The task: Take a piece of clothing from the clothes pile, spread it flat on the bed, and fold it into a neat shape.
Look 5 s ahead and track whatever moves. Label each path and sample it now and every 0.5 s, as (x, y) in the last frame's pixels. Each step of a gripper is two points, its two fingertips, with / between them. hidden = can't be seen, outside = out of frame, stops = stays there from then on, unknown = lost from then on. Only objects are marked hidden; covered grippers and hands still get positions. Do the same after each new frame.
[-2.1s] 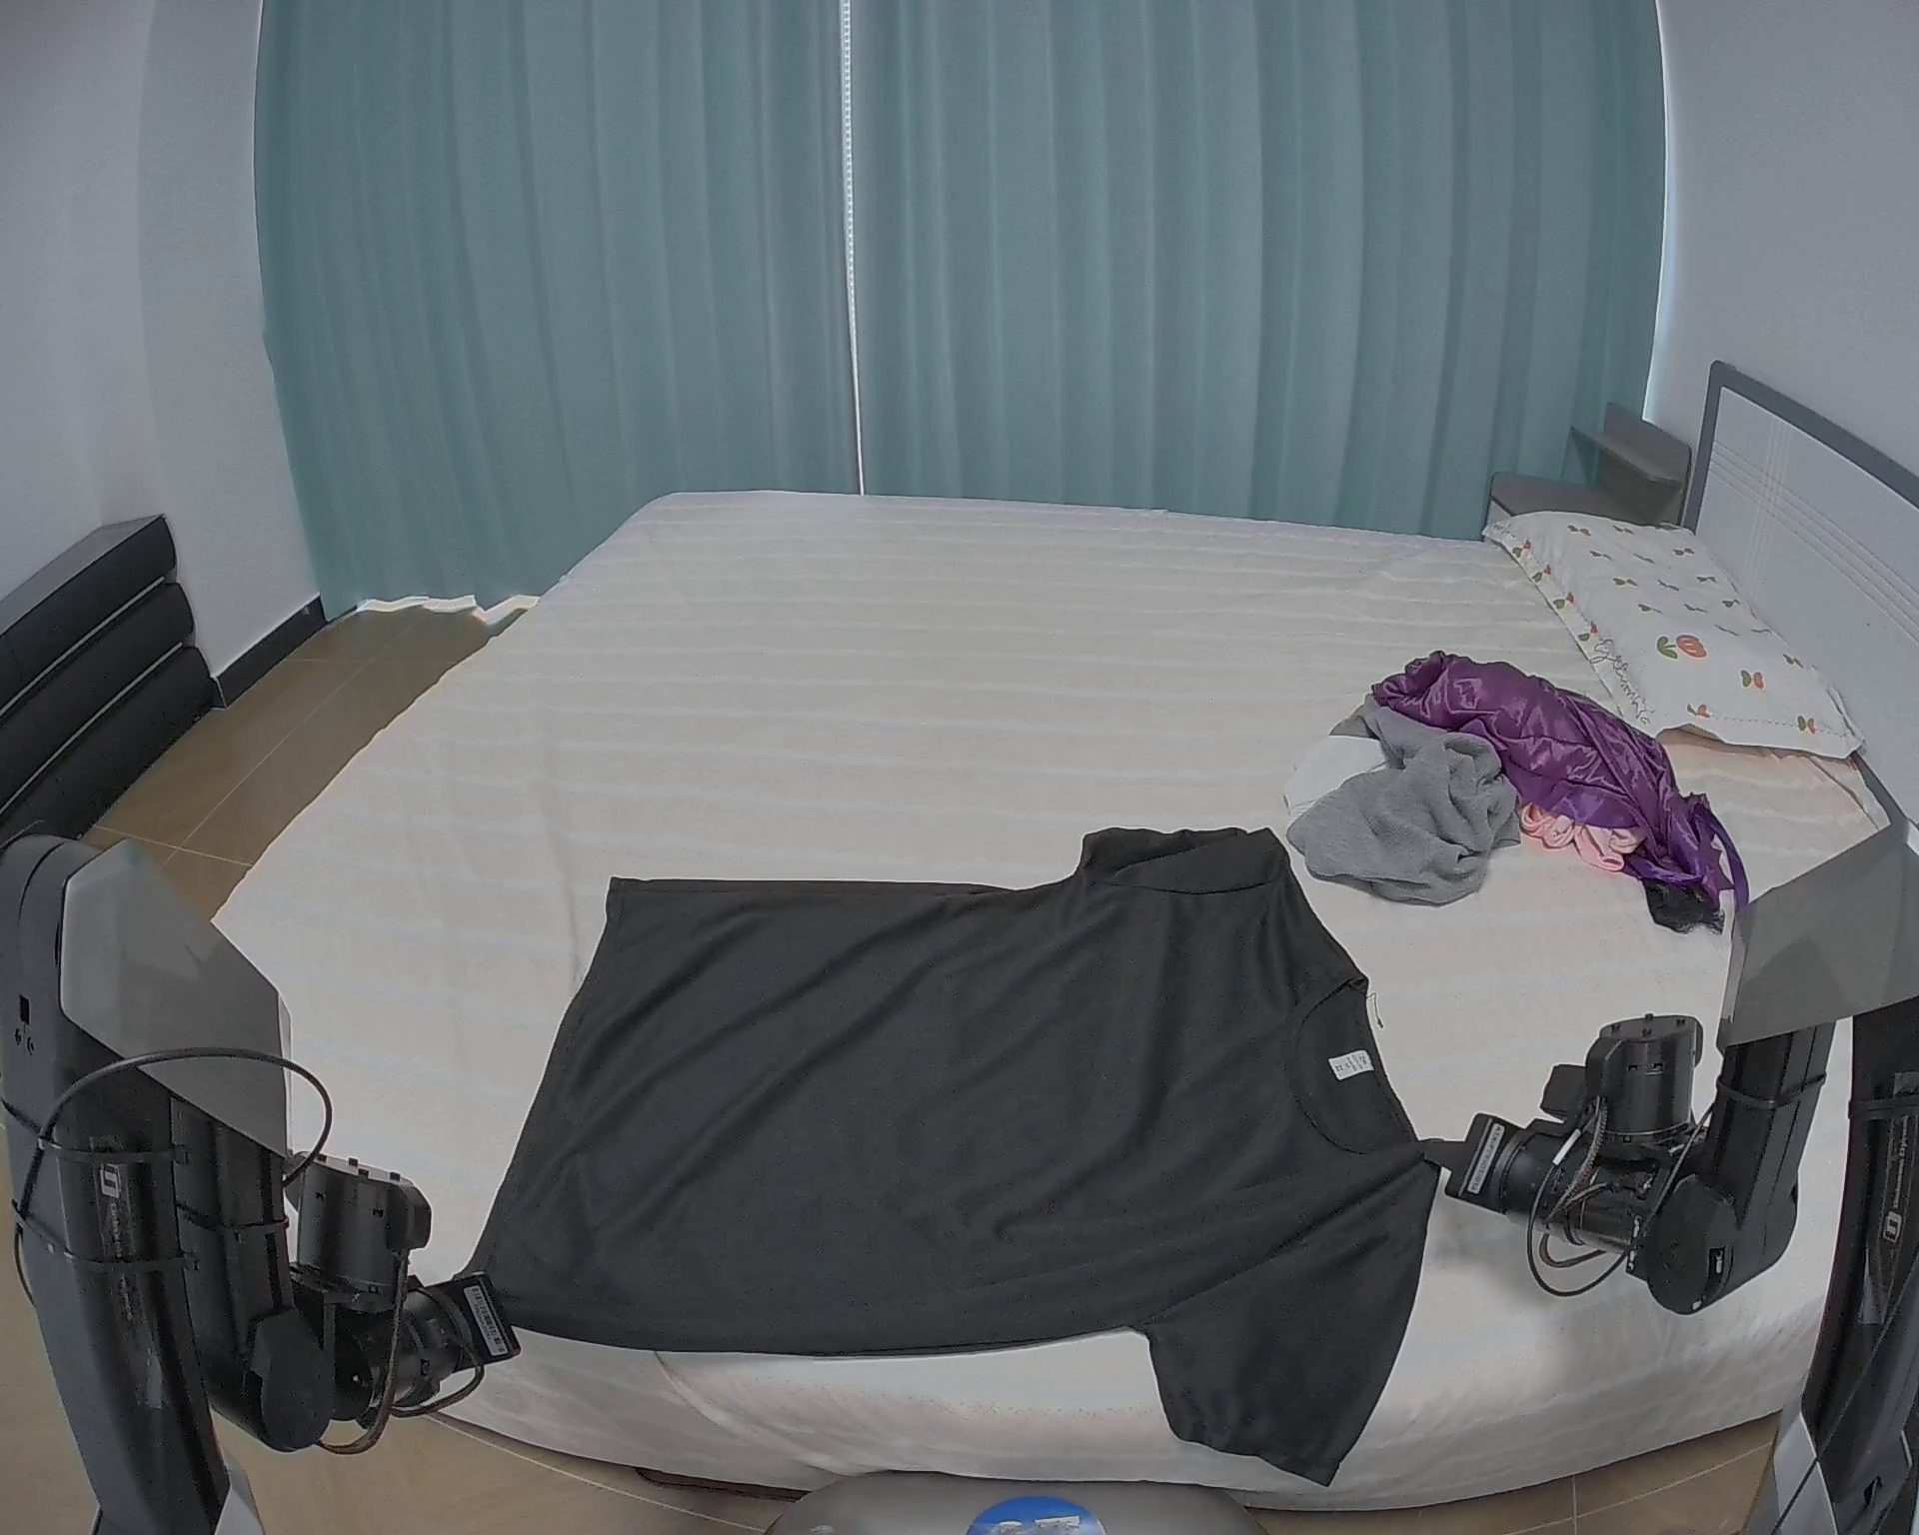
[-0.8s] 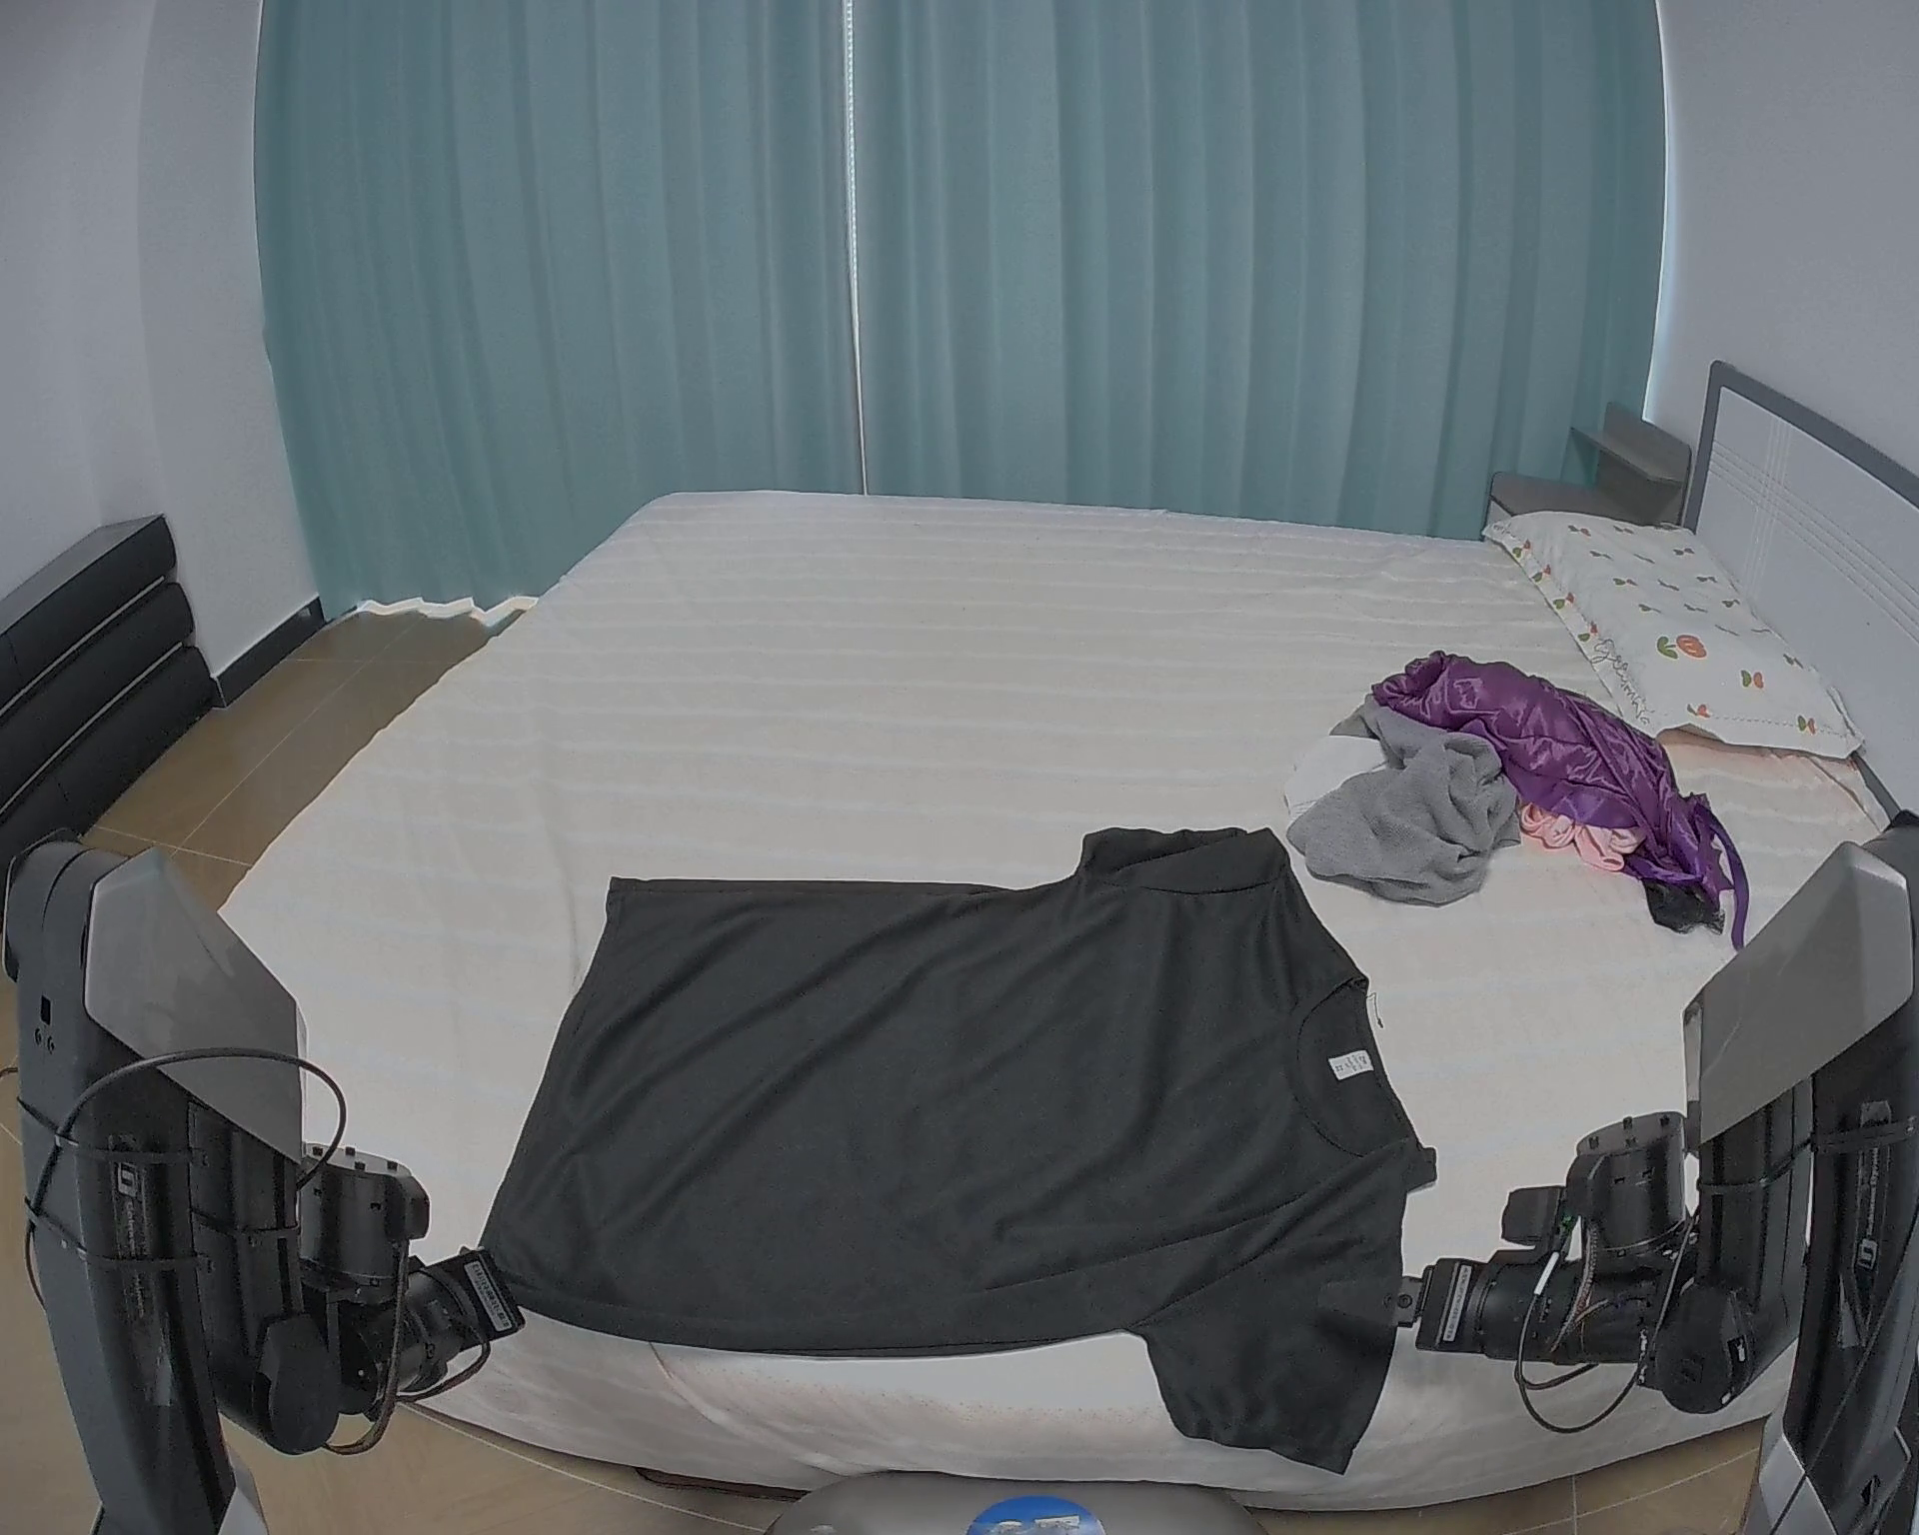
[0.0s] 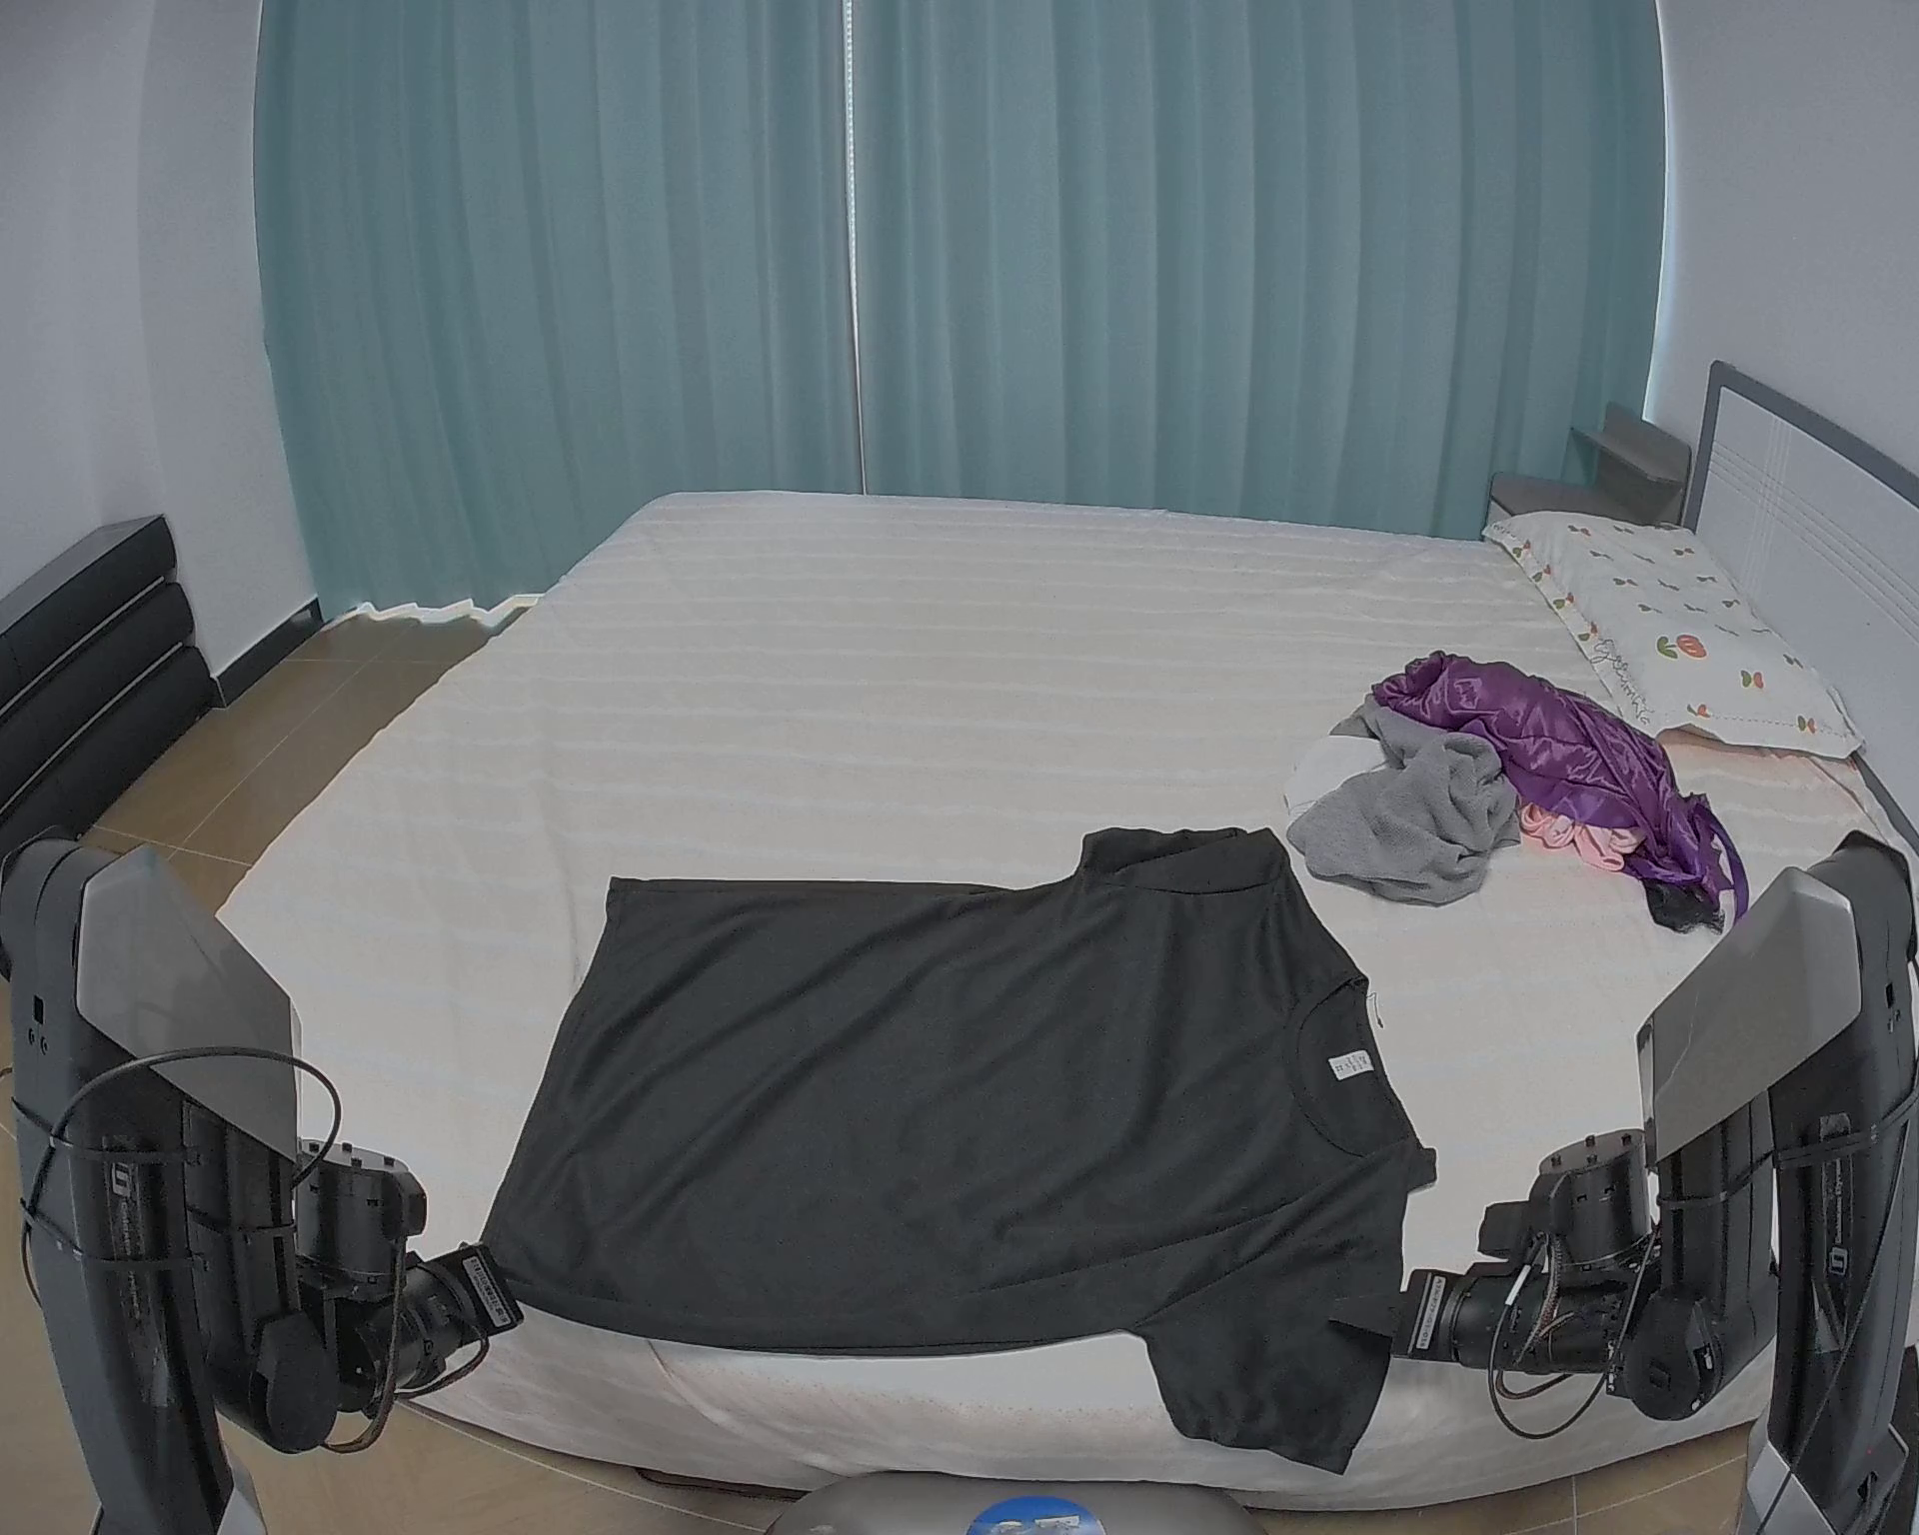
robot's left gripper: (473, 1281)/(479, 1278) (470, 1278)/(476, 1275) (453, 1281)/(459, 1279) (433, 1303)/(440, 1301) (469, 1320)/(544, 1309) (459, 1308)/(570, 1336) (491, 1323)/(604, 1361) (523, 1344)/(534, 1347) (496, 1331)/(502, 1332) (457, 1303)/(569, 1337) (509, 1319)/(516, 1321)
robot's right gripper: (1338, 1309)/(1388, 1317) (1391, 1307)/(1396, 1308) (1424, 1349)/(1429, 1350) (1445, 1365)/(1451, 1365) stops

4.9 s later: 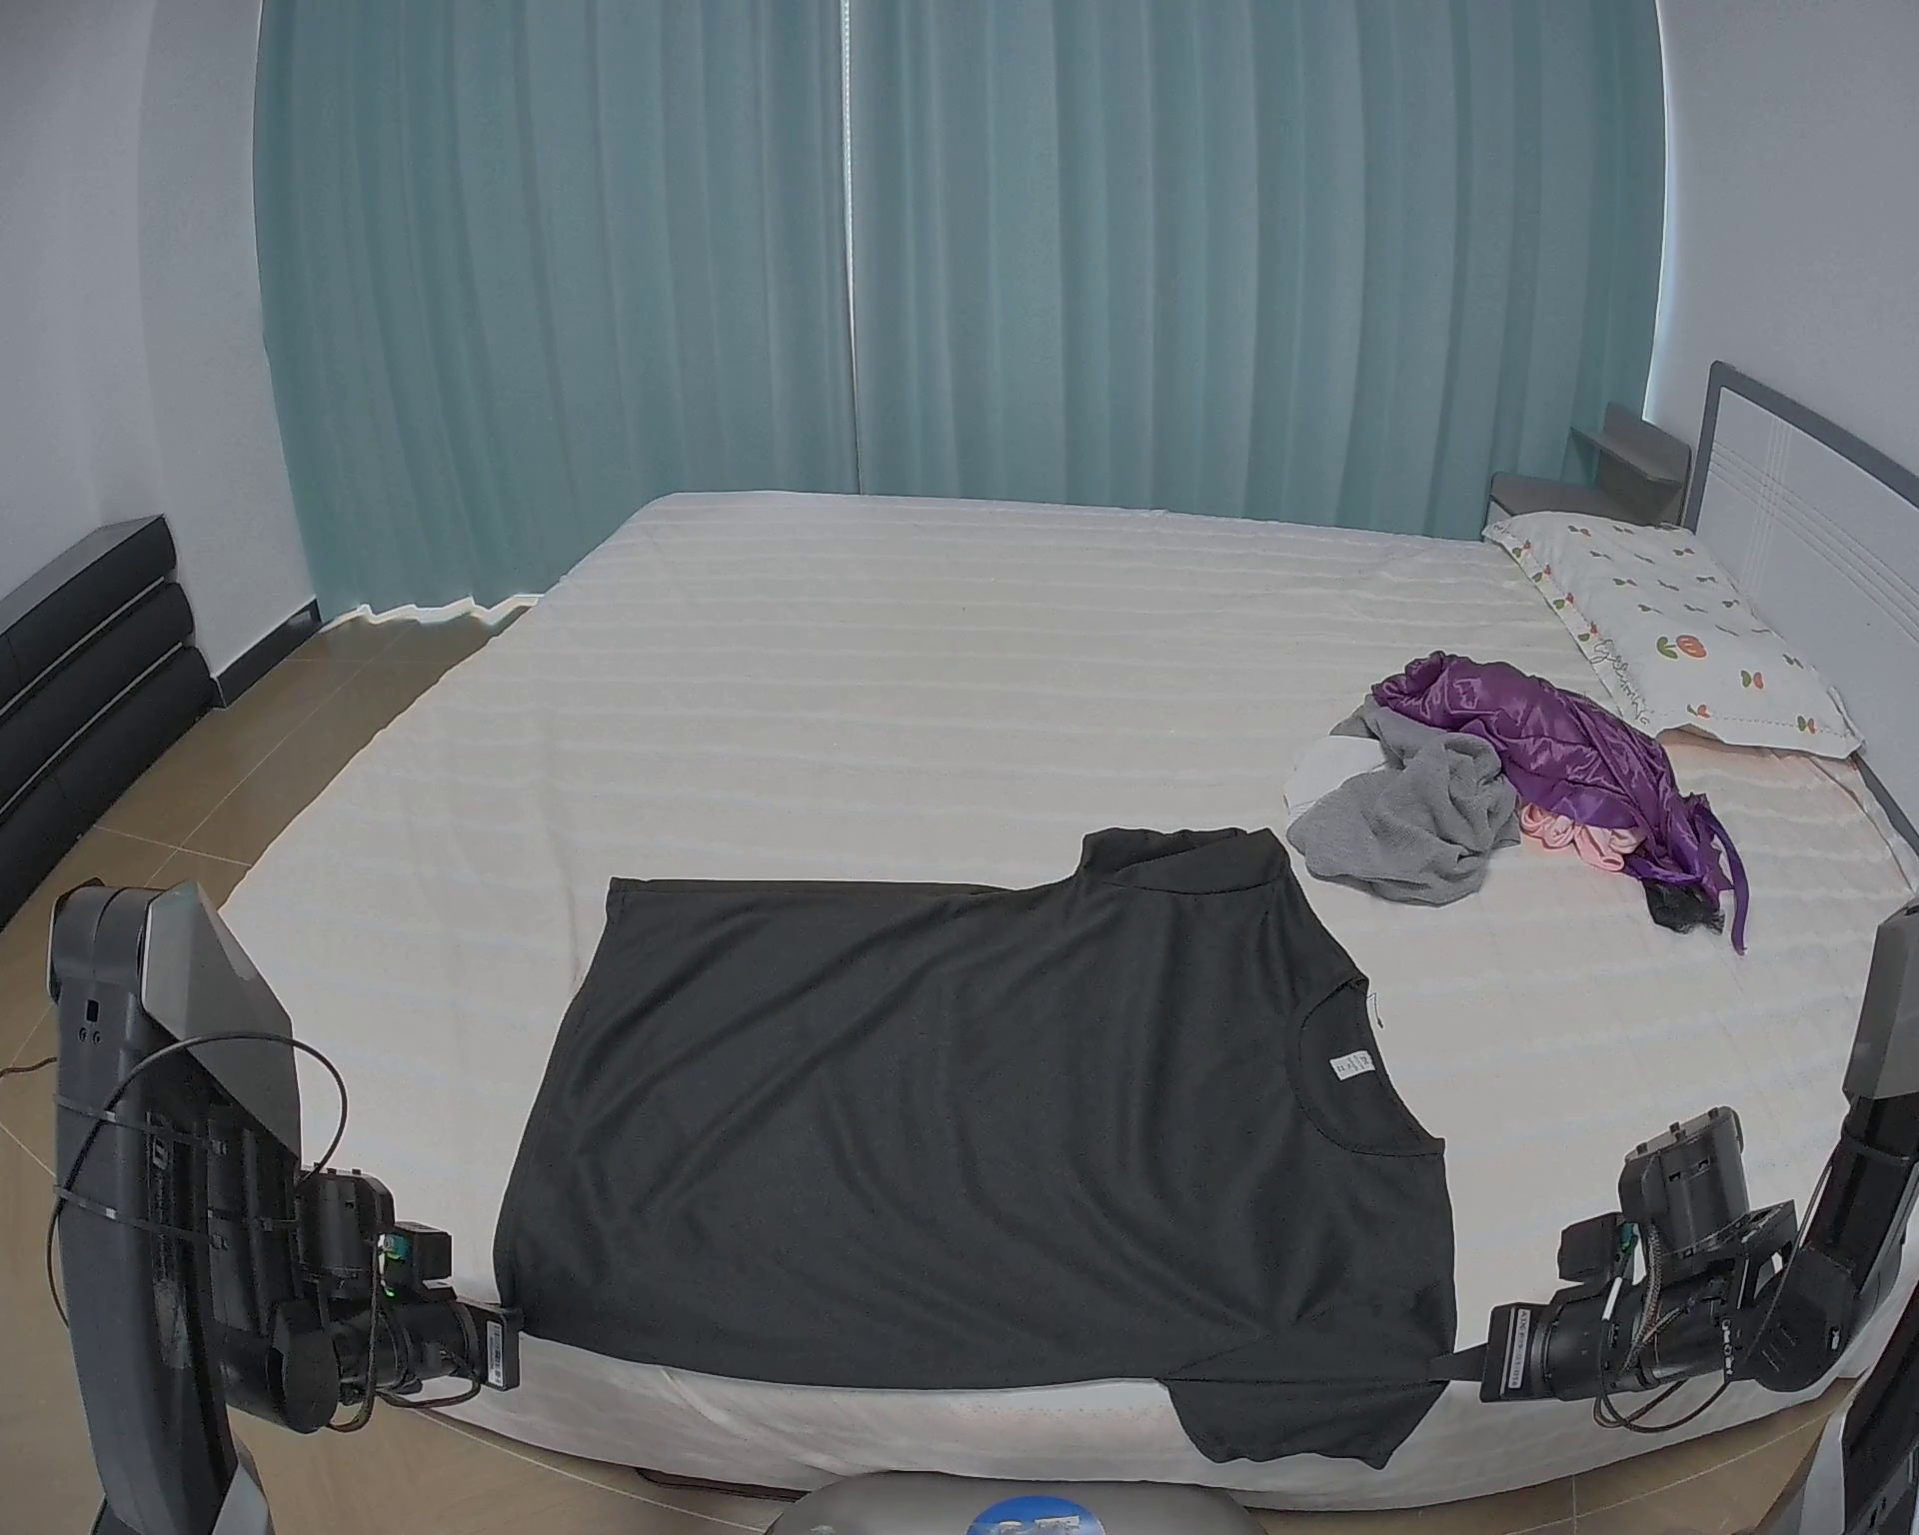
black T-shirt: (1002, 1136) (1002, 1136) (1002, 1145) (1004, 1159) (1001, 1154) (998, 1105) stops
robot's left gripper: (510, 1311)/(517, 1313) (492, 1318)/(498, 1320) (461, 1286)/(467, 1287) (453, 1331)/(459, 1332) (437, 1299)/(444, 1301) (454, 1169)/(461, 1169) (452, 1154)/(459, 1153) (426, 1158)/(433, 1157) (442, 1124)/(449, 1124) (495, 1099)/(501, 1098) (519, 1105)/(548, 1099)
robot's right gripper: (1436, 1369)/(1442, 1370) (1439, 1381)/(1445, 1381) (1462, 1408)/(1468, 1407) (1477, 1426)/(1483, 1424) (1479, 1380)/(1485, 1379) (1468, 1197)/(1473, 1198) (1476, 1179)/(1482, 1180) (1495, 1205)/(1501, 1206) (1472, 1155)/(1478, 1156) (1420, 1098)/(1426, 1099) (1395, 1109)/(1409, 1112)

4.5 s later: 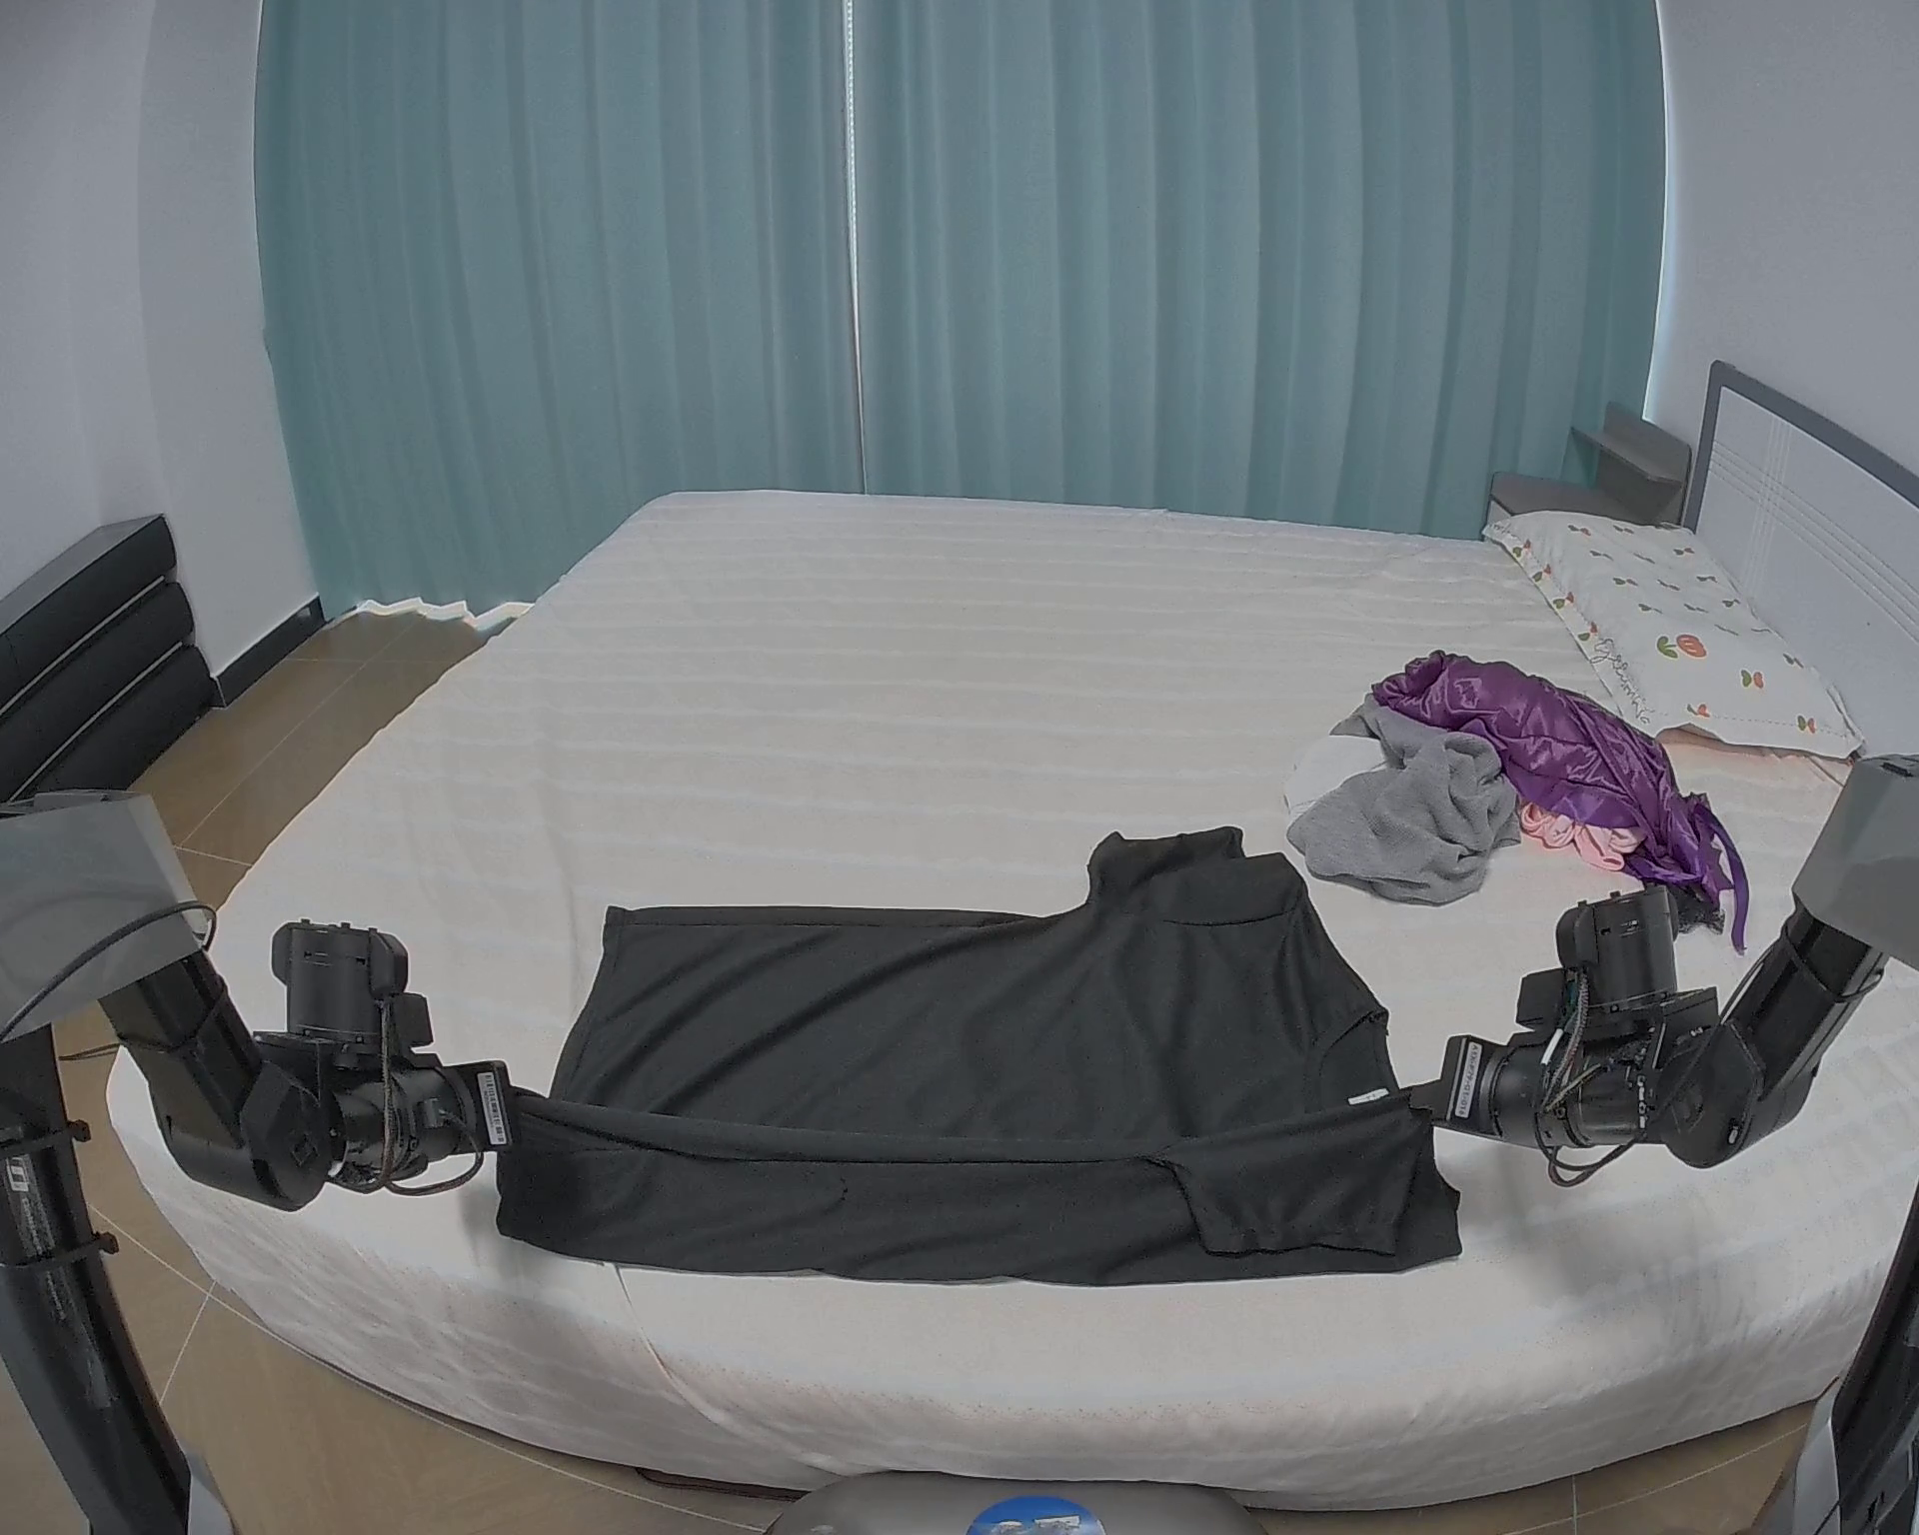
black T-shirt: (996, 1091) (996, 1091) (996, 1091) (996, 1107) (996, 1134) stops
robot's left gripper: (495, 1099)/(501, 1098) (519, 1105)/(548, 1099) (478, 1132)/(586, 1097) (477, 1146)/(573, 1073) (497, 1199)/(596, 1134) (529, 1145)/(534, 1141) (505, 1127)/(510, 1123) (512, 1149)/(537, 1126) (509, 1162)/(593, 1084) (535, 1142)/(543, 1135) (511, 1098)/(515, 1093)
robot's right gripper: (1420, 1098)/(1426, 1099) (1395, 1109)/(1409, 1112) (1352, 1086)/(1442, 1143) (1376, 1095)/(1453, 1170) (1362, 1149)/(1441, 1218) (1356, 1164)/(1437, 1231) (1356, 1159)/(1436, 1226) (1356, 1165)/(1436, 1231) (1355, 1167)/(1435, 1233) (1357, 1164)/(1437, 1230) (1337, 1134)/(1419, 1190)

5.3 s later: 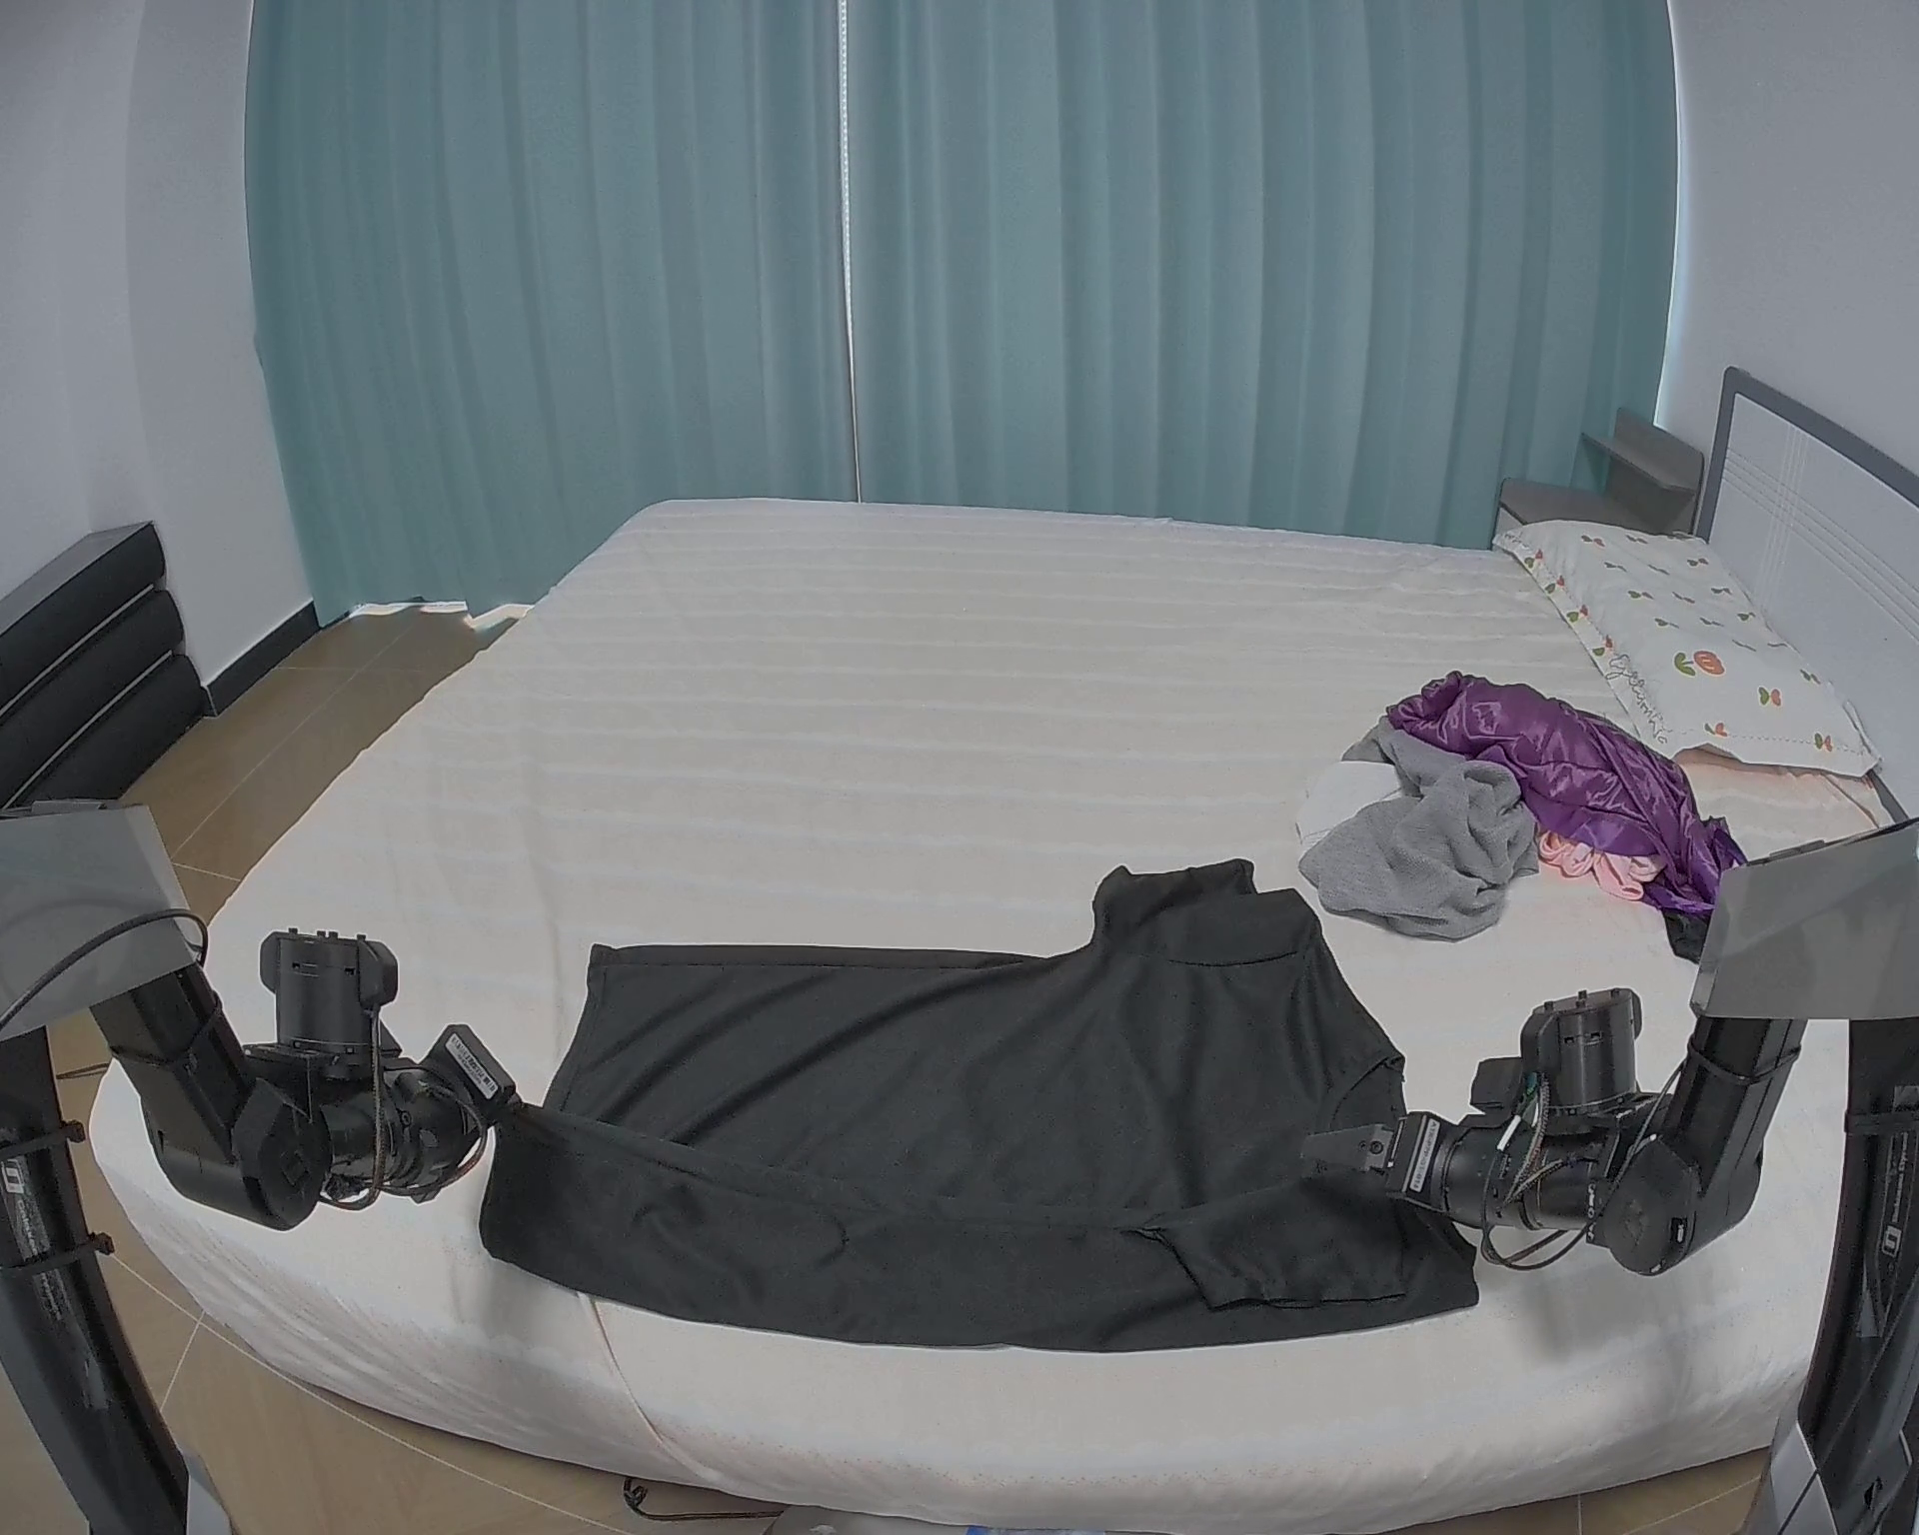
robot's left gripper: (510, 1100)/(513, 1095) (511, 1103)/(515, 1098) (510, 1103)/(514, 1097) (508, 1106)/(512, 1101) (485, 1115)/(490, 1110) (448, 1152)/(453, 1147) (427, 1151)/(432, 1146) (436, 1181)/(441, 1177) (454, 1156)/(459, 1152) (484, 1123)/(489, 1119) (480, 1113)/(485, 1109)
robot's right gripper: (1312, 1146)/(1398, 1182) (1308, 1140)/(1394, 1163) (1334, 1165)/(1385, 1170) (1386, 1176)/(1391, 1177) (1442, 1155)/(1446, 1155) (1468, 1197)/(1471, 1198) (1476, 1183)/(1480, 1184) (1487, 1189)/(1491, 1190) (1471, 1148)/(1474, 1149) (1430, 1113)/(1434, 1114) (1437, 1118)/(1441, 1119)

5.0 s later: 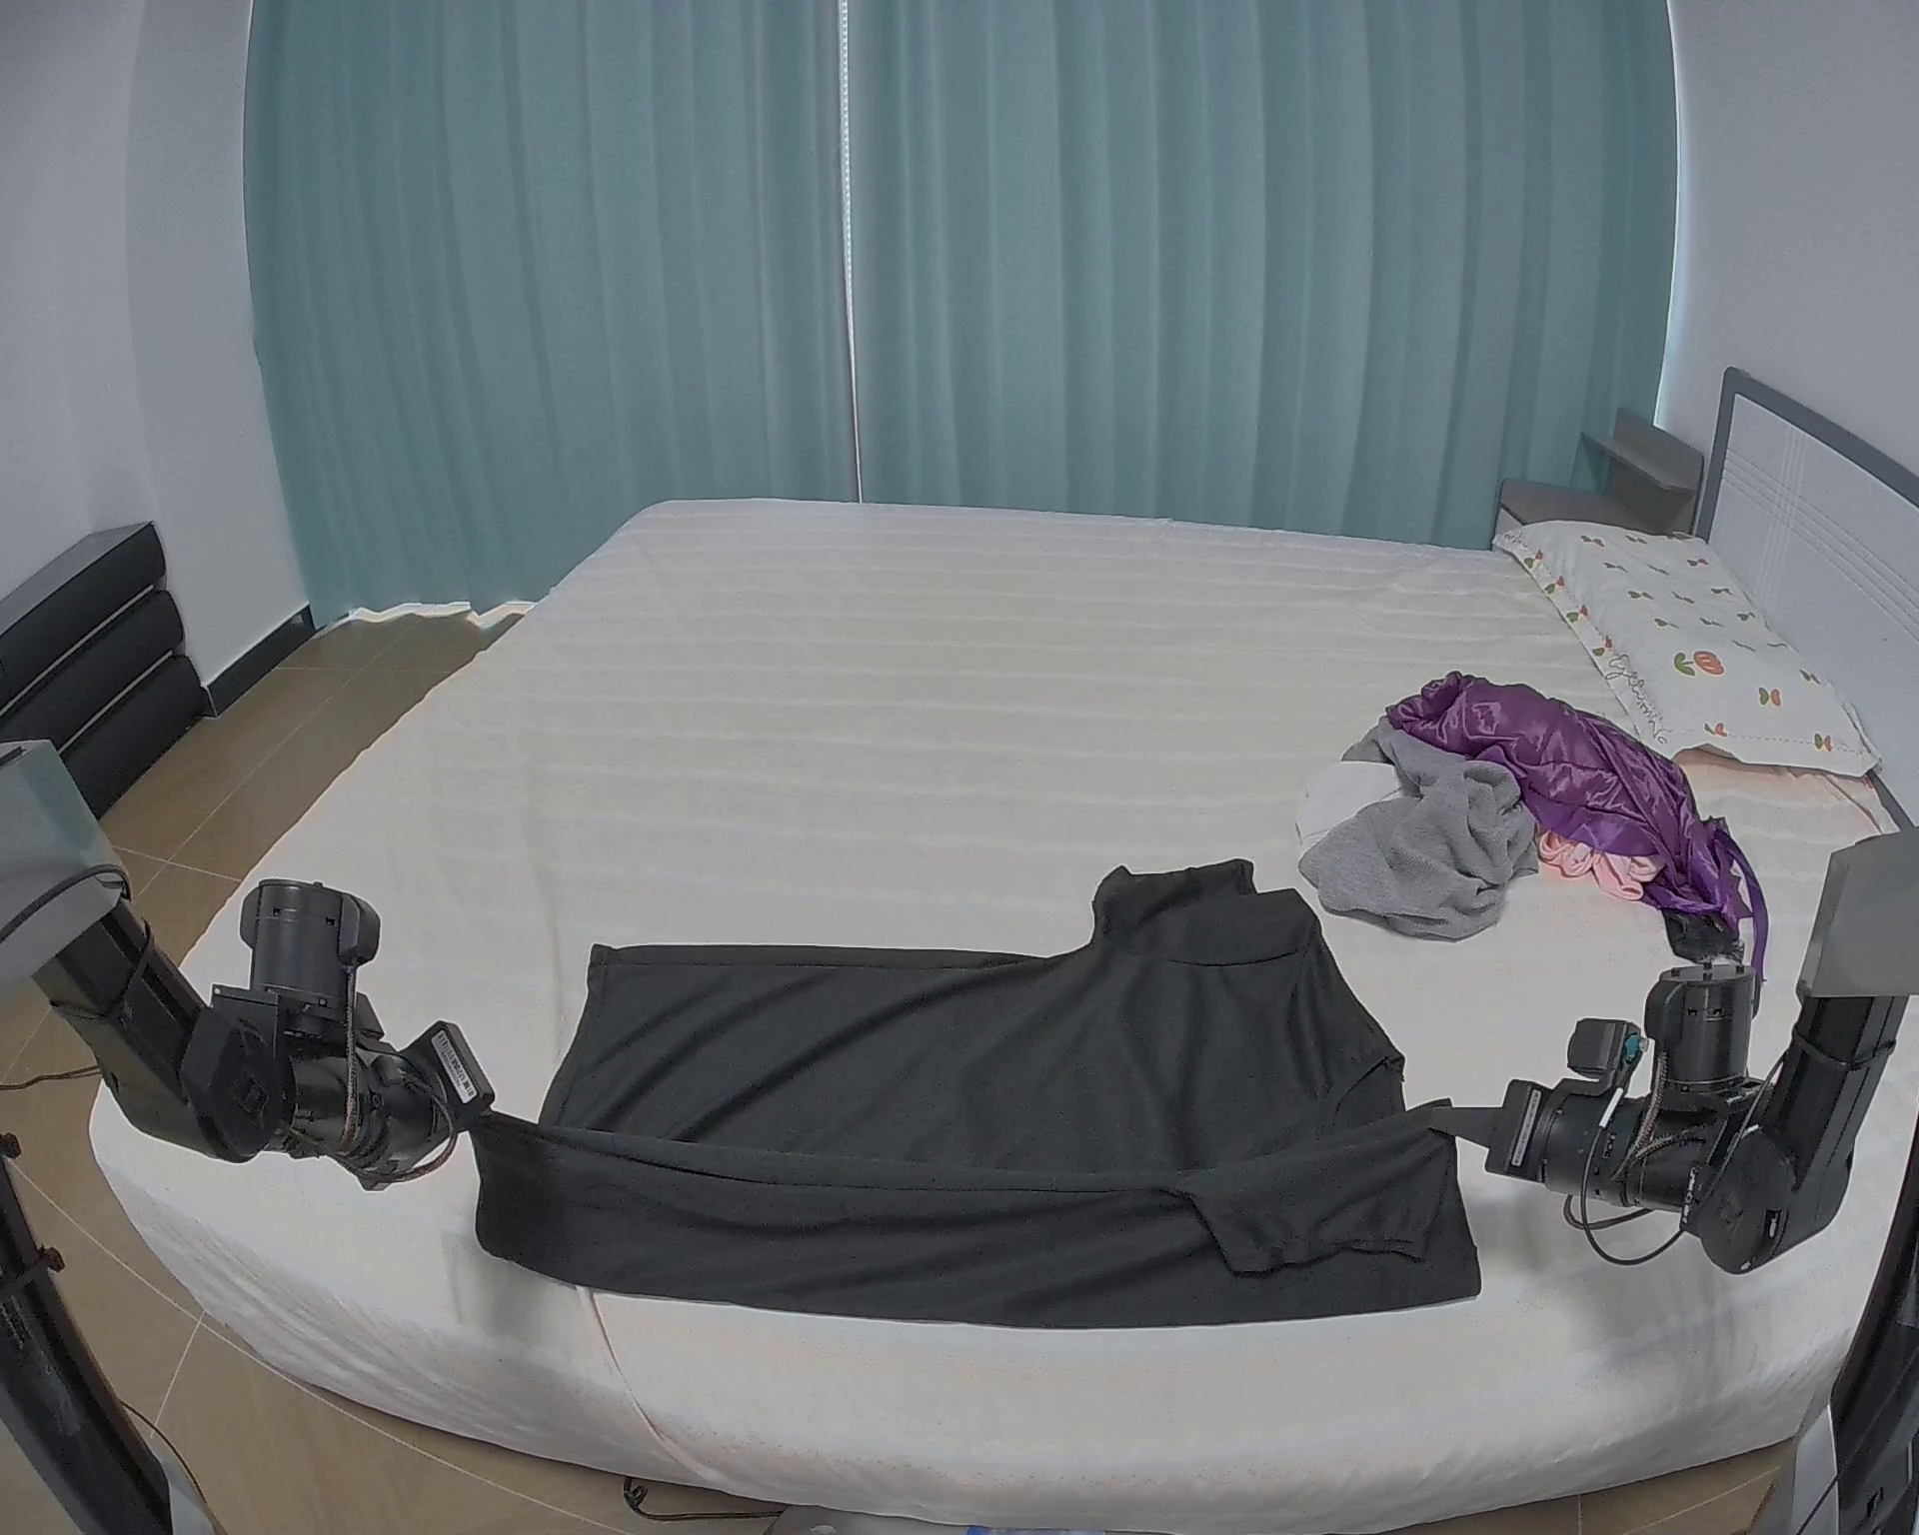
robot's left gripper: (480, 1113)/(485, 1109) (483, 1105)/(489, 1101) (510, 1118)/(515, 1114) (533, 1120)/(537, 1116) (503, 1152)/(564, 1099) (462, 1082)/(541, 990) (530, 942)/(612, 868) (560, 974)/(641, 913) (580, 968)/(656, 909) (592, 927)/(596, 923) (586, 925)/(590, 922)
robot's right gripper: (1437, 1118)/(1441, 1119) (1431, 1111)/(1435, 1112) (1403, 1103)/(1407, 1104) (1383, 1116)/(1388, 1118) (1363, 1117)/(1398, 1132) (1371, 1050)/(1420, 1127) (1364, 1065)/(1415, 1141) (1353, 1088)/(1409, 1158) stops

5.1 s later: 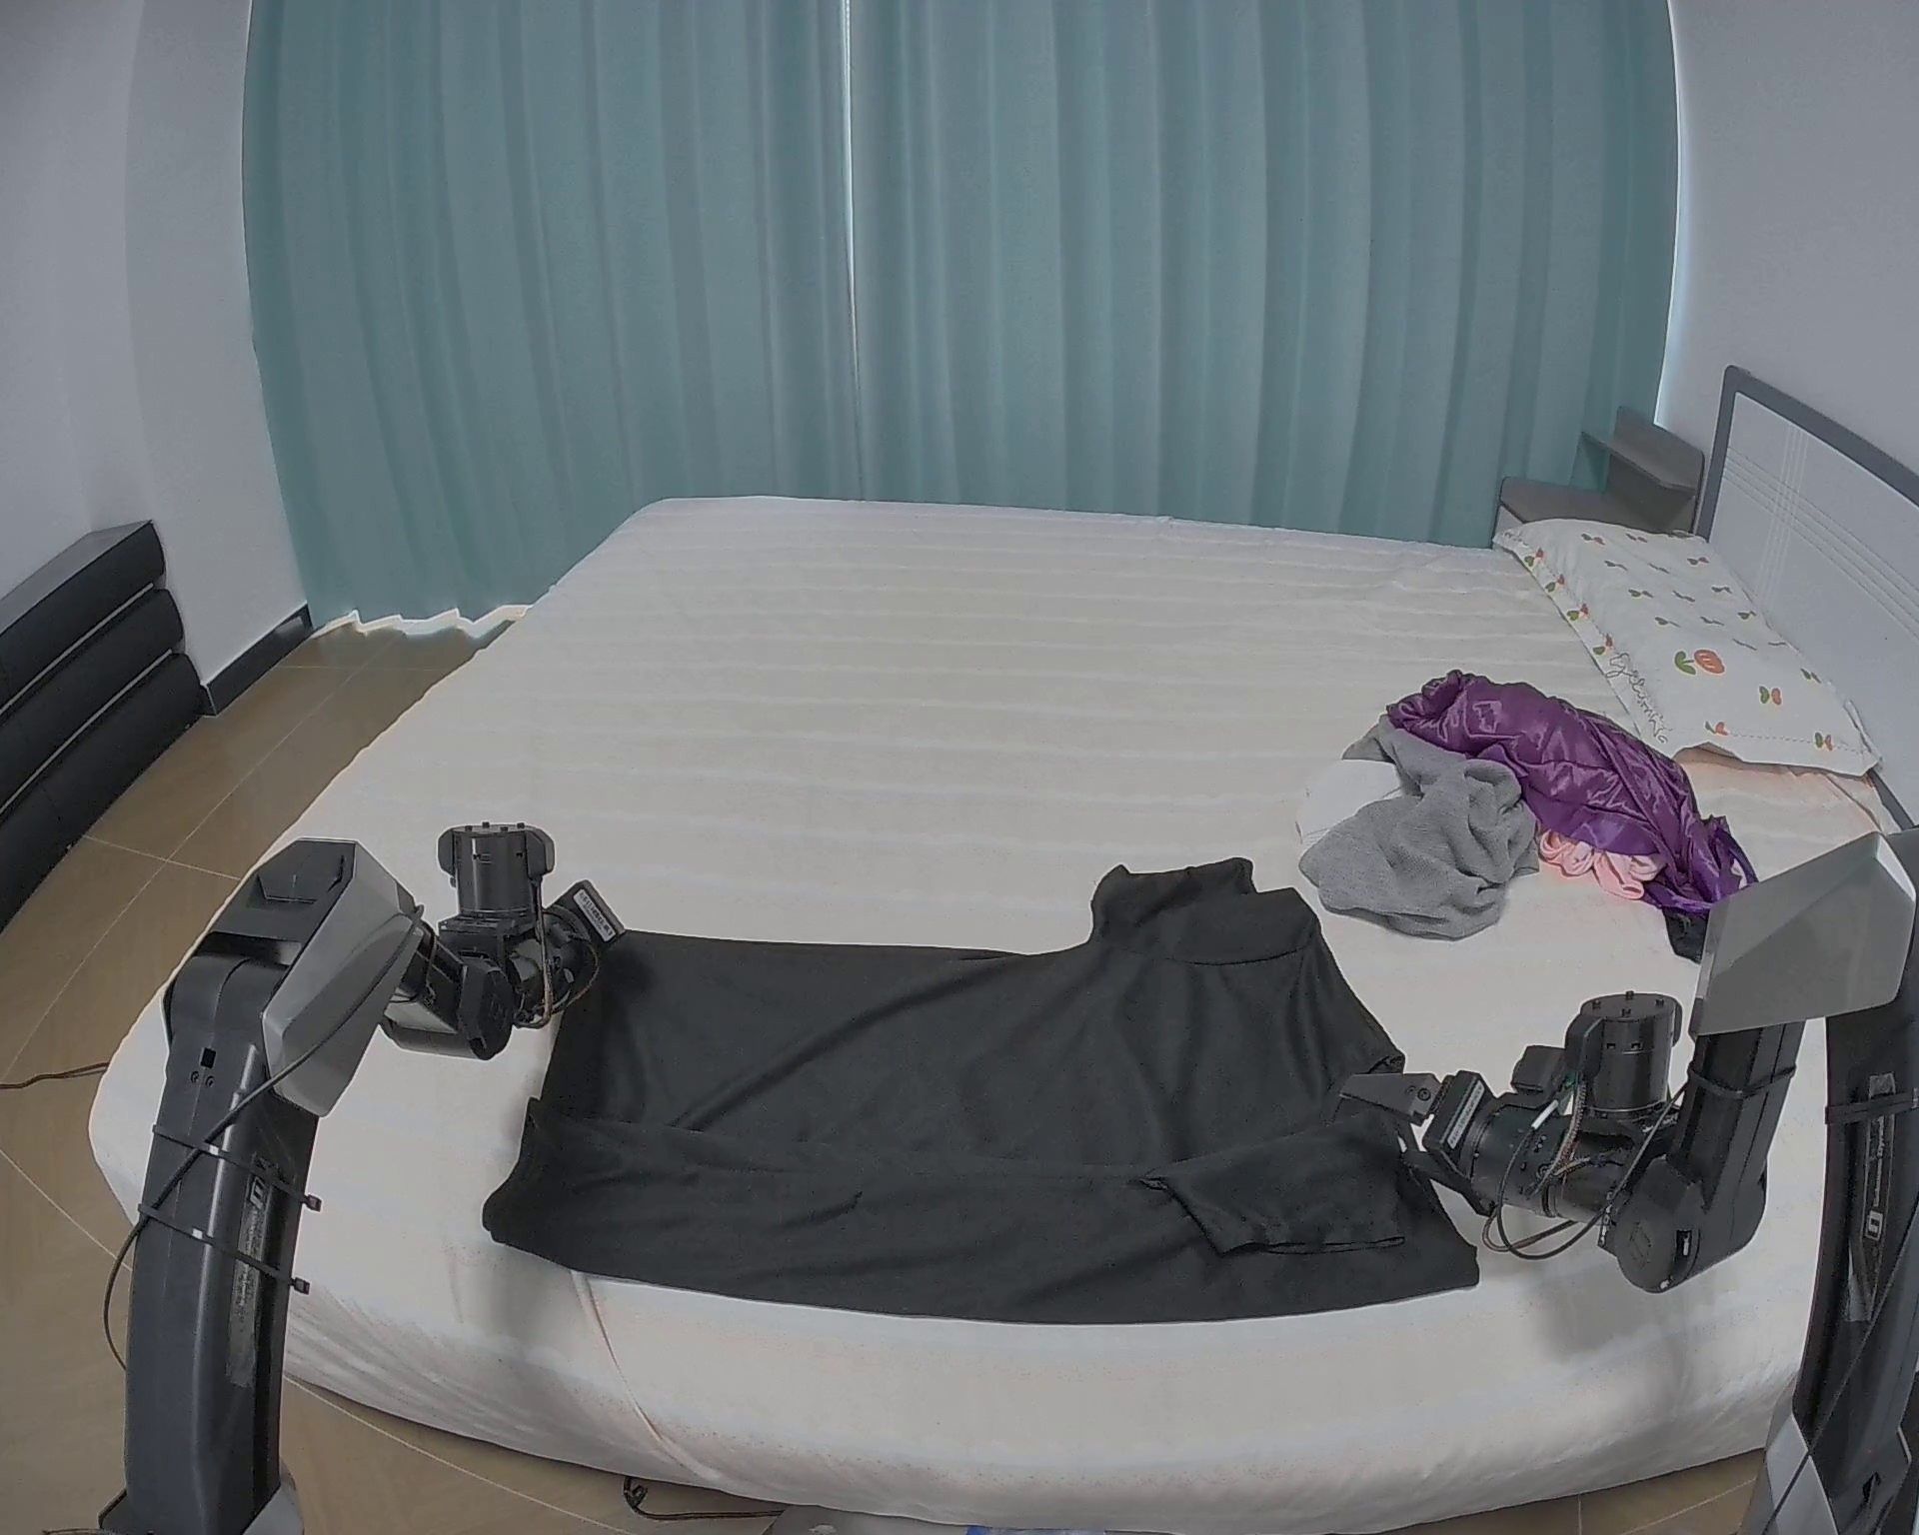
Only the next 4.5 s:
robot's left gripper: (586, 926)/(591, 922) (589, 935)/(593, 931) (590, 942)/(594, 938) (590, 944)/(594, 941) (589, 942)/(594, 939) (568, 905)/(572, 901) (544, 872)/(548, 867) (537, 895)/(541, 890) (529, 914)/(533, 910) (516, 970)/(521, 966)
robot's right gripper: (1350, 1088)/(1408, 1156) (1308, 992)/(1382, 1055) (1252, 881)/(1342, 923) (1266, 889)/(1329, 918) (1304, 895)/(1308, 897) (1320, 878)/(1324, 881) (1338, 870)/(1342, 873) (1342, 912)/(1346, 915) (1369, 935)/(1373, 938) (1383, 1009)/(1388, 1012)

